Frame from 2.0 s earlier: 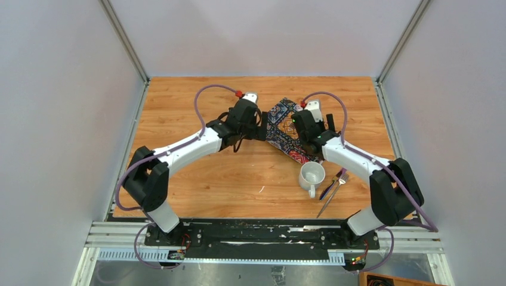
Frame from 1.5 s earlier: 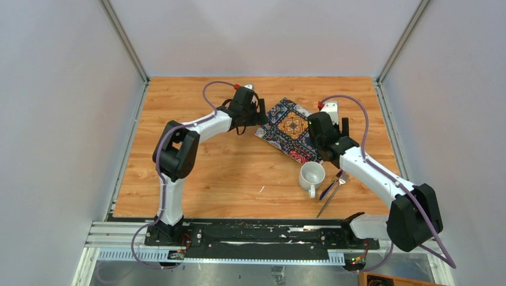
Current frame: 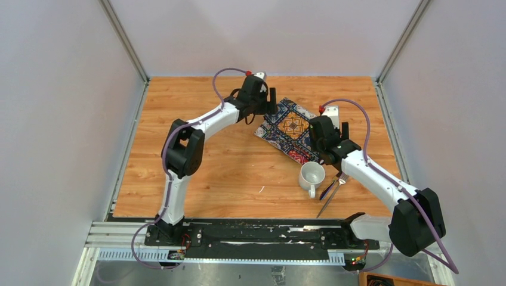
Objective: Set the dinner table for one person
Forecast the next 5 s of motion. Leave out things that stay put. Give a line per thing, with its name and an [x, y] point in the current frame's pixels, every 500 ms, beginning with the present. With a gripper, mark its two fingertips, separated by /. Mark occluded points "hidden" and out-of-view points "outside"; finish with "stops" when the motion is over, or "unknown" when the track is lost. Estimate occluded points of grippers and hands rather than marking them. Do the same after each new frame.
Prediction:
patterned cloth placemat: [289, 131] [289, 131] [290, 131] [289, 126] [286, 113] [257, 121] [239, 128] [229, 135] [224, 137] stops
robot's left gripper: [261, 110]/[277, 110] [261, 114]/[277, 114] [271, 117]/[271, 117] [273, 113]/[273, 113] [271, 94]/[271, 94] [231, 104]/[231, 104] [211, 114]/[211, 114] [196, 122]/[197, 121] [196, 125]/[217, 120] [235, 126]/[252, 122] [244, 128]/[259, 122]
robot's right gripper: [322, 141]/[342, 141] [322, 142]/[343, 142] [322, 143]/[343, 142] [322, 146]/[342, 145] [321, 148]/[341, 148] [319, 149]/[338, 148] [313, 142]/[332, 141] [311, 140]/[330, 139] [311, 135]/[330, 135] [314, 123]/[325, 128] [317, 122]/[325, 127]

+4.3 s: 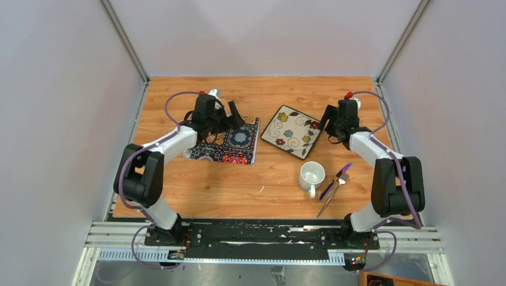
square floral plate: [292, 132] [292, 132] [292, 132] [293, 132] [298, 132] [303, 131] [313, 130] [325, 129] [329, 129] stops
robot's left gripper: [226, 127]/[244, 122] [242, 129]/[257, 124] [248, 129]/[262, 123] [248, 131]/[262, 125] stops
robot's right gripper: [319, 125]/[335, 131] [316, 122]/[325, 128] [316, 125]/[324, 130] [315, 126]/[320, 130] [317, 129]/[317, 129] [326, 126]/[326, 126] [342, 126]/[342, 126] [358, 127]/[358, 127] [358, 130]/[358, 130] [360, 133]/[360, 133] [361, 134]/[361, 134]

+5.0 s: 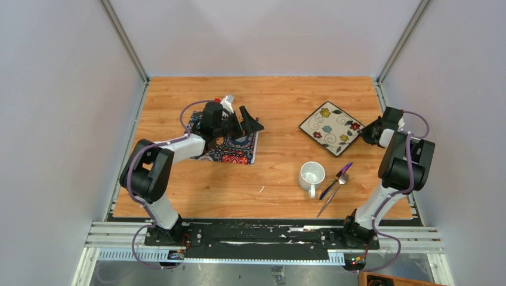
patterned cloth placemat: [223, 138] [223, 138] [223, 138] [223, 138] [223, 138] [223, 138] [223, 138] [221, 139] [228, 140] [237, 147] [221, 159]
robot's left gripper: [251, 133]/[263, 127] [251, 133]/[263, 127] [242, 134]/[258, 129] [220, 131]/[239, 125] [184, 140]/[202, 130] [174, 156]/[188, 142] [180, 151]/[193, 138] [182, 151]/[195, 138] [185, 152]/[197, 139] [187, 150]/[199, 138] [194, 150]/[207, 138]
robot's right gripper: [361, 134]/[361, 134] [363, 132]/[369, 141] [355, 129]/[365, 138] [311, 118]/[324, 122] [273, 116]/[286, 116] [250, 112]/[262, 111] [252, 122]/[263, 120] [255, 121]/[255, 121] [268, 125]/[268, 125] [280, 138]/[280, 138] [260, 154]/[263, 153]

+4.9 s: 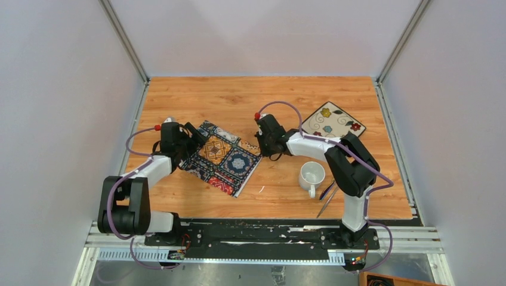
patterned cloth placemat: [221, 159] [221, 159] [221, 160] [221, 160] [221, 160] [222, 156] [240, 135] [241, 133] [227, 139] stops
robot's left gripper: [194, 150]/[207, 138] [186, 148]/[200, 136] [182, 172]/[195, 159] [183, 178]/[194, 164] [184, 177]/[195, 163] [186, 176]/[196, 163] [187, 174]/[198, 161] [189, 173]/[199, 161] [191, 170]/[202, 158] [194, 164]/[204, 153] [210, 130]/[222, 123]
robot's right gripper: [262, 153]/[262, 153] [252, 141]/[264, 136] [232, 130]/[242, 124] [225, 135]/[235, 130] [224, 139]/[230, 136] [232, 135]/[232, 135] [267, 121]/[267, 121] [265, 122]/[265, 122] [251, 129]/[251, 129] [247, 130]/[256, 133] [261, 124]/[270, 126]

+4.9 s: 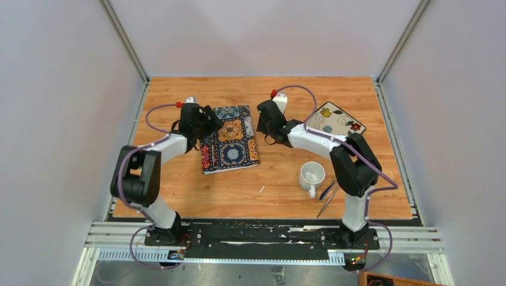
patterned cloth placemat: [229, 140] [229, 140] [231, 138] [232, 138] [235, 136] [238, 135] [247, 137] [255, 139] stops
robot's left gripper: [210, 130]/[222, 123] [214, 134]/[226, 127] [220, 132]/[225, 128] [223, 131]/[223, 131] [235, 122]/[236, 121] [261, 115]/[261, 115] [291, 118]/[291, 118] [291, 118]/[307, 116] [298, 105]/[314, 103] [291, 109]/[308, 109] [268, 120]/[287, 121]
robot's right gripper: [261, 125]/[270, 126] [271, 129]/[279, 129] [271, 130]/[279, 130] [270, 130]/[278, 131] [271, 132]/[278, 133] [279, 127]/[287, 127] [300, 116]/[309, 118] [302, 118]/[311, 119] [305, 117]/[314, 118] [306, 118]/[314, 119] [298, 124]/[306, 125]

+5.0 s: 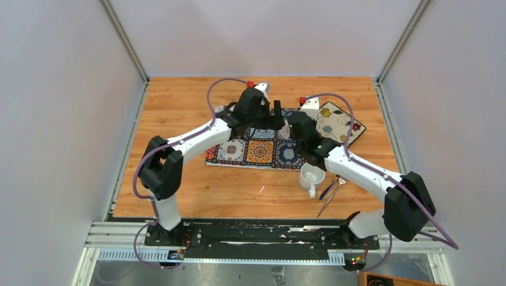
patterned cloth placemat: [258, 138] [258, 138] [258, 138] [258, 138] [258, 138] [258, 138] [259, 137] [262, 136] [258, 138] [253, 140] [247, 142]
robot's left gripper: [265, 122]/[284, 123] [243, 131]/[261, 130] [227, 139]/[245, 138] [215, 144]/[234, 141] [205, 154]/[220, 148] [202, 159]/[215, 152] [208, 156]/[220, 149] [215, 152]/[215, 152] [209, 156]/[210, 156] [201, 157]/[201, 157] [194, 158]/[194, 158]
robot's right gripper: [297, 125]/[306, 125] [289, 129]/[297, 129] [291, 130]/[299, 130] [290, 133]/[297, 133] stops

